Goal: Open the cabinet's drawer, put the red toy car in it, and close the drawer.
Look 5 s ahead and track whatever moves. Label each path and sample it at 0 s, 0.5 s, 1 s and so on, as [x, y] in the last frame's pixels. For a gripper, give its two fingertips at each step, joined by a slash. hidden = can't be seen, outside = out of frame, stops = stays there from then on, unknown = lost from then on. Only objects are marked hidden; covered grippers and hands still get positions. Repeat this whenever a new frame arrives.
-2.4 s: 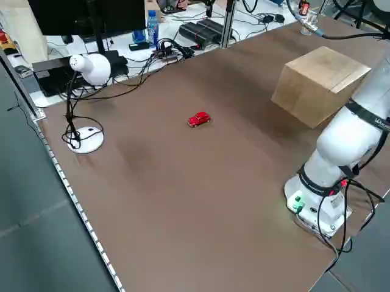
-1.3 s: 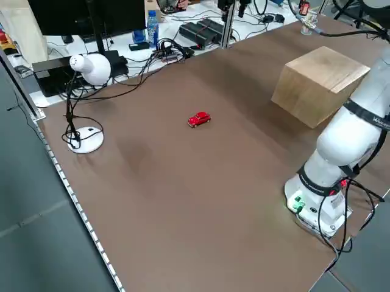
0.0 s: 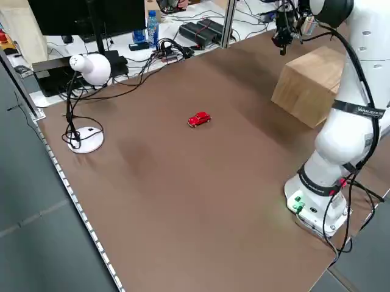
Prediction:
left gripper: [283, 55]/[282, 50] [288, 59]/[286, 55] [291, 62]/[289, 57] stops
right gripper: outside outside [303, 33]/[311, 30] [302, 41]/[310, 38] [301, 50]/[309, 46] [301, 54]/[309, 51] [302, 57]/[308, 54] stops

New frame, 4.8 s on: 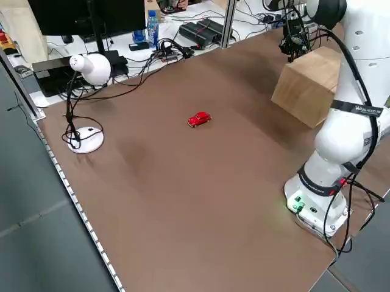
wooden drawer: hidden hidden hidden hidden hidden [321, 74] [319, 73] [317, 72] [314, 71] [311, 70] [308, 68]
right gripper: [302, 57]/[307, 55] [302, 57]/[306, 56] [302, 57]/[305, 56] [302, 57]/[305, 56] [302, 57]/[305, 56] [300, 56]/[303, 55] [298, 55]/[301, 54] [295, 54]/[298, 53] [293, 53]/[296, 52] [289, 52]/[293, 51] [286, 51]/[289, 50]

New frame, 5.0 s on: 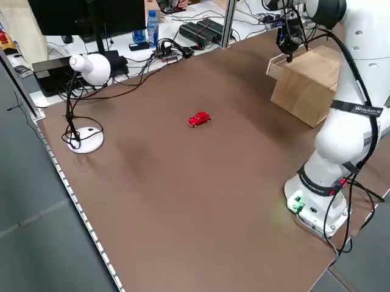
wooden drawer: [308, 68] [303, 66] [299, 64] [296, 63] stops
left gripper: [289, 62]/[288, 58] [289, 62]/[288, 58] [290, 62]/[289, 58] [291, 62]/[289, 58] [279, 56]/[278, 51] [261, 61]/[260, 56] [238, 74]/[236, 69] [214, 87]/[213, 82] [209, 106]/[204, 96] [207, 116]/[200, 106] [205, 120]/[199, 111]
right gripper: [286, 51]/[289, 50] [282, 49]/[285, 48] [279, 48]/[282, 47] [275, 47]/[278, 46] [275, 46]/[278, 44] [278, 40]/[281, 38] [282, 31]/[285, 30] [286, 22]/[289, 21] [290, 18]/[293, 17] stops

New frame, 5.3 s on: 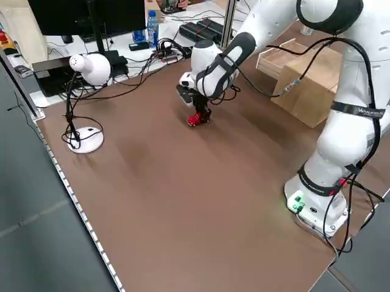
red toy car: [199, 119] [209, 92] [238, 68] [268, 43] [276, 50] [284, 56] [285, 61] stops
left gripper: [205, 122]/[199, 115] [214, 95]/[209, 88] [244, 70]/[238, 64] [274, 46]/[268, 40] [282, 52]/[276, 47] [290, 58]/[284, 53] [294, 61]/[283, 57] [284, 52]/[275, 46] [271, 41]/[264, 33] [258, 31]/[254, 22] [247, 24]/[243, 15]
right gripper: [291, 16]/[294, 15] [291, 16]/[294, 15] [291, 16]/[294, 15] [291, 16]/[294, 15] [291, 17]/[294, 16] [291, 18]/[294, 17] [291, 21]/[294, 19] [291, 25]/[294, 24] [291, 29]/[294, 28] [289, 32]/[292, 31] [284, 33]/[287, 33]

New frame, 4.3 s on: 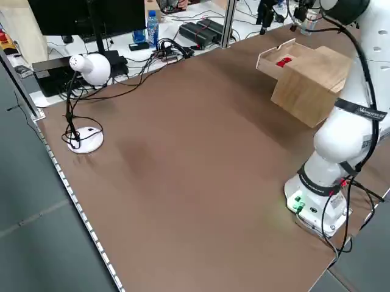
left gripper: [263, 34]/[258, 24] [252, 27]/[247, 17] [240, 19]/[236, 10] [230, 17]/[227, 9] [221, 16]/[218, 8] [213, 15]/[211, 8] stops
right gripper: [291, 31]/[294, 30] [286, 33]/[289, 32] [281, 34]/[283, 34] [279, 38]/[282, 38] [278, 43]/[281, 42] [278, 47]/[281, 46] [281, 48]/[284, 47] [283, 50]/[286, 49] [293, 52]/[296, 50] [303, 53]/[306, 52] [305, 42]/[308, 41]

